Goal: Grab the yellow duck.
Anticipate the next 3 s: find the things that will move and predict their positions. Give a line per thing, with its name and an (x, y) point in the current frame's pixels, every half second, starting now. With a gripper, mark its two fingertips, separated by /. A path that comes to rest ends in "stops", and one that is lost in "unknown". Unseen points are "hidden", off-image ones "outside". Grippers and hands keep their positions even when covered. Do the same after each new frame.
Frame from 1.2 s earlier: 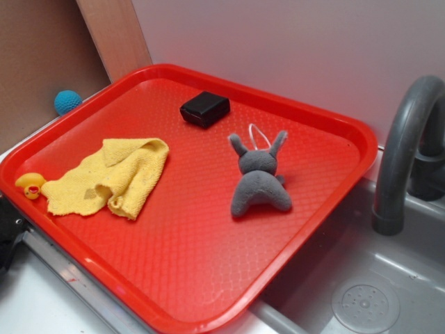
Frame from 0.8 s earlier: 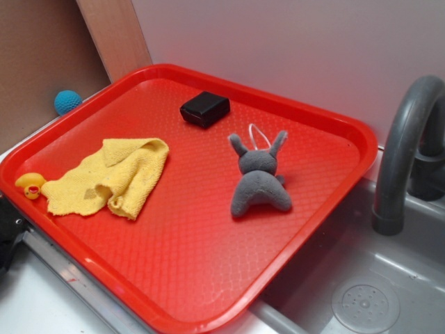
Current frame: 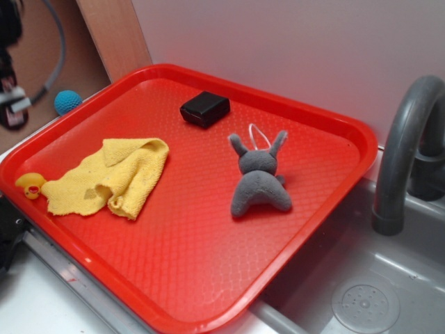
yellow rubber duck: (31, 185) (31, 185) (28, 185) (26, 186) hidden hidden (30, 29)
robot's right gripper: outside/(10, 118) outside/(34, 165) outside/(30, 193) (3, 179)/(30, 199) (5, 183)/(21, 194) (8, 144)/(20, 150) (12, 55)/(21, 57)

